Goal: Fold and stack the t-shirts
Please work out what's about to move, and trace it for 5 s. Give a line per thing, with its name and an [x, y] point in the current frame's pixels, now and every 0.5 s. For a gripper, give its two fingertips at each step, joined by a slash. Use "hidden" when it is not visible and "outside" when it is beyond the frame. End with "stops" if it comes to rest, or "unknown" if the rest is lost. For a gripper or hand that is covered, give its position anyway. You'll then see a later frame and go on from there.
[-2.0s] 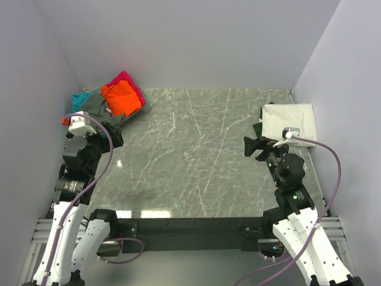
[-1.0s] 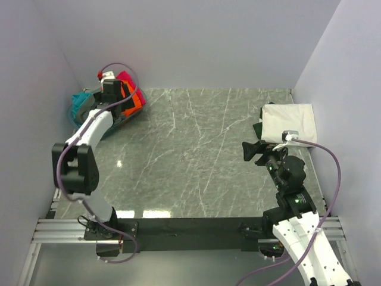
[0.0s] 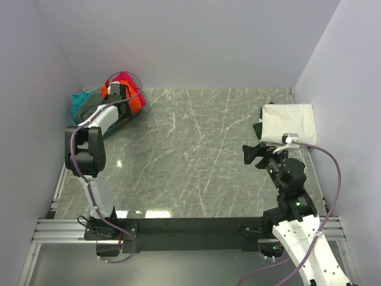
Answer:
dark grey t-shirt: [99, 111] [98, 109] [137, 94] [152, 119] [159, 145] [163, 155] [163, 155] [163, 155] [163, 155] [178, 152] [183, 154]
robot's left gripper: [117, 117]/[126, 114] [117, 109]/[117, 109] [138, 55]/[138, 55] [152, 76]/[152, 76] [159, 132]/[173, 132] [156, 163]/[171, 163] [154, 170]/[170, 170] [151, 179]/[165, 180] [159, 182]/[159, 182] [216, 142]/[216, 142] [219, 139]/[231, 143]
robot's right gripper: [243, 146]/[262, 147] [243, 147]/[261, 148] [240, 147]/[258, 148] [238, 147]/[256, 148] [234, 149]/[251, 149] [217, 158]/[231, 157] [213, 157]/[227, 156] [214, 156]/[228, 155] [215, 156]/[229, 155] [230, 146]/[248, 148] [238, 148]/[257, 152]

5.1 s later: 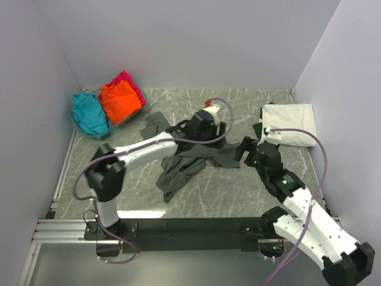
dark grey t-shirt: [183, 154] [186, 154] [186, 154] [186, 154] [187, 154] [210, 156] stops
robot's left gripper: [213, 138]/[225, 142] [157, 146]/[170, 144] [147, 147]/[159, 142] [143, 145]/[156, 140] [137, 143]/[150, 138] [141, 145]/[153, 140] [159, 137]/[169, 134] [168, 140]/[168, 140] [153, 132]/[157, 131] [151, 154]/[160, 152] [155, 162]/[164, 161]
robot's right gripper: [236, 149]/[255, 152] [228, 156]/[246, 161] [233, 159]/[248, 165] [232, 162]/[241, 164] [241, 150]/[241, 150] [262, 134]/[262, 134] [260, 142]/[260, 142] [261, 142]/[261, 142] [263, 140]/[263, 140] [259, 140]/[259, 140] [259, 140]/[259, 140]

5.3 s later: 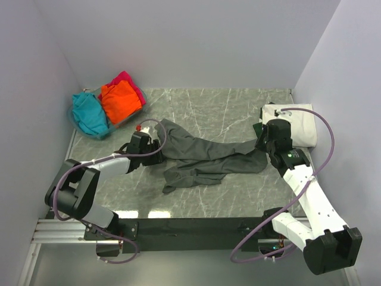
dark grey t-shirt: [210, 157] [210, 156] [209, 156] [208, 155] [206, 150] [204, 136] [202, 116] [200, 97] [216, 104] [209, 134] [207, 95]
robot's left gripper: [156, 160]/[165, 159] [162, 156]/[162, 156] [155, 146]/[156, 146] [150, 134]/[150, 134] [142, 113]/[142, 113] [132, 110]/[132, 110] [144, 70]/[144, 70] [129, 51]/[129, 51] [127, 85]/[127, 85] [126, 80]/[126, 80] [131, 60]/[131, 60]
robot's right gripper: [259, 140]/[259, 140] [259, 140]/[259, 140] [259, 140]/[259, 140] [256, 139]/[256, 139] [265, 123]/[265, 123] [283, 111]/[283, 111] [265, 62]/[265, 62] [276, 43]/[276, 43] [301, 73]/[301, 73] [300, 60]/[300, 60] [277, 33]/[277, 33]

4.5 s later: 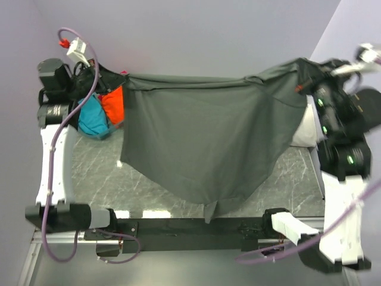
dark grey t-shirt: [208, 136] [207, 93] [197, 98] [194, 127] [194, 137] stops
robot's left gripper: [127, 80]/[127, 80] [131, 57]/[131, 57] [138, 93]/[138, 93] [136, 148]/[142, 145] [133, 142]/[145, 138] [164, 153]/[176, 150] [161, 166]/[173, 162] [150, 167]/[167, 162] [131, 178]/[146, 166] [129, 186]/[138, 174] [132, 180]/[136, 173]
robot's right gripper: [297, 58]/[297, 58] [278, 30]/[278, 30] [267, 92]/[267, 92] [246, 153]/[246, 153] [243, 159]/[254, 163] [230, 158]/[240, 161] [221, 168]/[232, 170] [220, 173]/[231, 175] [220, 176]/[231, 177] [219, 171]/[230, 172] [219, 170]/[230, 171]

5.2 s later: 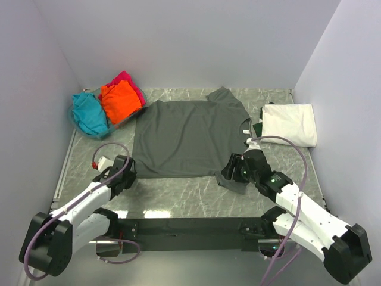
dark grey t-shirt: [193, 139] [192, 140] [190, 141] [190, 141] [190, 141] [190, 139] [194, 146] [195, 150] [195, 148] [195, 145] [195, 142]
robot's left gripper: [133, 177]/[133, 176] [124, 172]/[124, 172] [120, 173]/[120, 173] [120, 171]/[120, 171] [121, 171]/[121, 171] [120, 166]/[120, 166] [127, 165]/[127, 165] [131, 163]/[131, 163] [136, 157]/[136, 157] [138, 140]/[138, 140] [140, 132]/[140, 132]
robot's right gripper: [221, 172]/[233, 174] [227, 178]/[238, 180] [227, 189]/[239, 192] [226, 195]/[237, 198] [225, 194]/[231, 195] [229, 181]/[229, 181] [239, 193]/[239, 193] [237, 192]/[237, 192] [237, 168]/[237, 168] [239, 154]/[239, 154] [240, 146]/[240, 146]

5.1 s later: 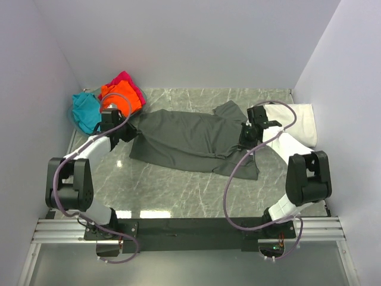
dark grey t-shirt: [195, 141] [195, 140] [195, 140] [195, 141] [194, 141] [191, 142] [190, 142] [190, 142] [189, 142] stops
robot's left gripper: [141, 131]/[141, 131] [141, 130]/[141, 130] [137, 125]/[148, 116] [155, 152]/[167, 144] [154, 151]/[166, 143] [146, 152]/[157, 144] [150, 147]/[162, 140] [183, 154]/[196, 151] [188, 161]/[201, 158] [186, 166]/[199, 163] [186, 166]/[199, 163]
robot's right gripper: [240, 147]/[240, 147] [238, 142]/[238, 142] [236, 136]/[250, 139] [243, 155]/[258, 160] [245, 164]/[255, 168] [250, 168]/[250, 168] [240, 154]/[247, 156] [217, 153]/[225, 154] [211, 154]/[218, 155] [206, 140]/[212, 141] [216, 140]/[224, 140]

